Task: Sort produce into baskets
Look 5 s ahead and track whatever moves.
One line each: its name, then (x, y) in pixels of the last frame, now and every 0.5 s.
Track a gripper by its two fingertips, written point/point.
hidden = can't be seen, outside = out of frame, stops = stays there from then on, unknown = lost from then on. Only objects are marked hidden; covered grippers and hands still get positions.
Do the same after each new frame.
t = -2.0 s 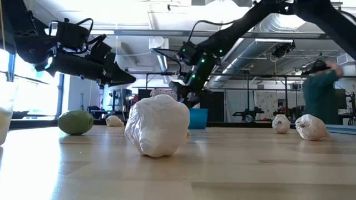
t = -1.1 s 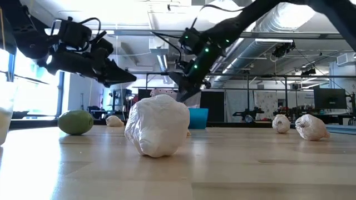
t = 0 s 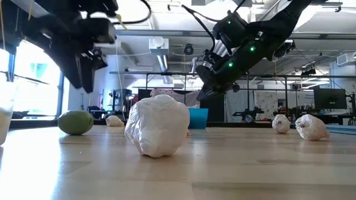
green mango: (76, 122) (76, 122) (90, 119) (141, 99) hidden hidden hidden hidden hidden hidden hidden
robot's left gripper: (88, 91)/(78, 87) (84, 113)/(65, 112) (96, 118)/(86, 120) (157, 88)/(158, 88) (171, 102)/(173, 102) (169, 104)/(172, 105) (180, 88)/(181, 88) (161, 65)/(161, 65) (137, 59)/(137, 59) (128, 63)/(128, 63) (128, 63)/(128, 63)
robot's right gripper: (197, 99)/(197, 99) (198, 100)/(198, 100) (198, 99)/(198, 99) (197, 98)/(197, 98) (198, 98)/(198, 98) (199, 97)/(199, 97) (188, 94)/(190, 95) (169, 104)/(176, 105) (161, 121)/(169, 121) (160, 117)/(160, 117) (223, 63)/(223, 64)

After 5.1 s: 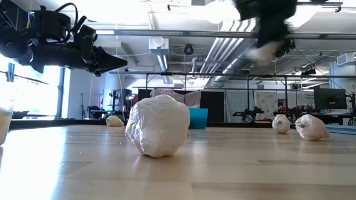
garlic bulb: (311, 128) (311, 128) (311, 128) (311, 128) (311, 128) (311, 128) (311, 128) (311, 128) (313, 128) (323, 86) hidden
robot's right gripper: (255, 54)/(255, 55) outside outside outside outside outside (352, 77)/(353, 79) (314, 107)/(301, 106) (325, 135)/(303, 131) (320, 106)/(312, 109) outside

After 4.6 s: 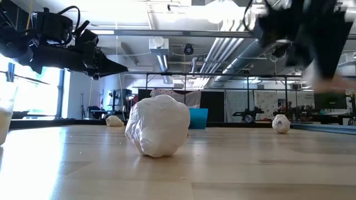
robot's left gripper: (127, 69)/(127, 69) (127, 69)/(127, 69) (127, 69)/(127, 69) (127, 70)/(127, 70) (127, 70)/(127, 70) (127, 71)/(127, 71) (125, 75)/(125, 75) (130, 82)/(129, 82) stops
robot's right gripper: (325, 84)/(319, 90) outside outside outside outside outside (249, 80)/(249, 80) (188, 109)/(191, 113) (164, 120)/(175, 123) (167, 122)/(172, 126) (216, 61)/(218, 70)

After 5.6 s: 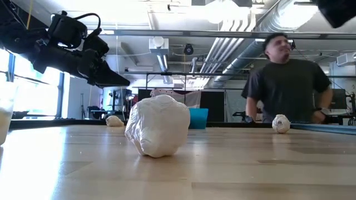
garlic bulb: (115, 122) (115, 122) (115, 122) (115, 122) (115, 122) (115, 122) (115, 122) (116, 121) (127, 113) (147, 78) (167, 45)
robot's left gripper: (130, 83)/(130, 83) (130, 83)/(130, 83) (130, 84)/(130, 84) (131, 88)/(131, 88) (127, 88)/(127, 88) (117, 99)/(119, 99) (113, 111)/(120, 115) (109, 122)/(116, 126) (130, 118)/(132, 117) (152, 87)/(151, 81) (170, 48)/(167, 41)
robot's right gripper: outside outside outside outside outside (283, 63)/(283, 63) (254, 66)/(254, 66) (253, 67)/(253, 67) (239, 72)/(239, 72) (199, 51)/(200, 54) (190, 32)/(193, 40)

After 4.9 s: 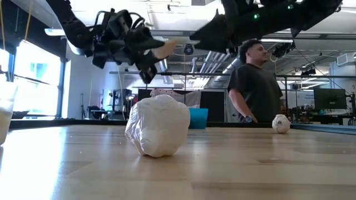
garlic bulb: (164, 49) (177, 27) (181, 19) (187, 14) hidden hidden hidden hidden hidden hidden hidden
robot's left gripper: (166, 54)/(163, 47) (180, 30)/(177, 23) (186, 22)/(182, 15) (189, 31)/(185, 20) (184, 53)/(181, 43) (172, 65)/(169, 58) stops
robot's right gripper: (191, 39)/(195, 47) (188, 13)/(189, 23) (189, 9)/(189, 14) (191, 10)/(191, 11) (223, 17)/(223, 17) outside outside outside outside outside (295, 86)/(296, 86)

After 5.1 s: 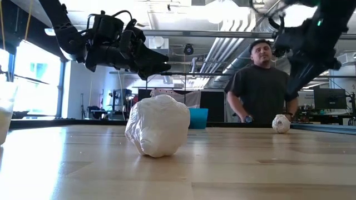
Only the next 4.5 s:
garlic bulb: (281, 124) (281, 124) (281, 124) (280, 111) (280, 89) (293, 66) hidden hidden hidden hidden
robot's left gripper: (171, 67)/(168, 59) (171, 67)/(168, 60) (170, 67)/(168, 60) (170, 68)/(168, 61) (170, 69)/(168, 62) (170, 69)/(168, 62) (170, 69)/(168, 62) (170, 70)/(168, 63) (163, 63)/(162, 63) (141, 49)/(141, 49)
robot's right gripper: (290, 93)/(290, 93) (273, 91)/(275, 92) (270, 117)/(290, 116) (270, 131)/(290, 130) (271, 108)/(279, 109) outside outside outside outside (269, 39)/(268, 47)

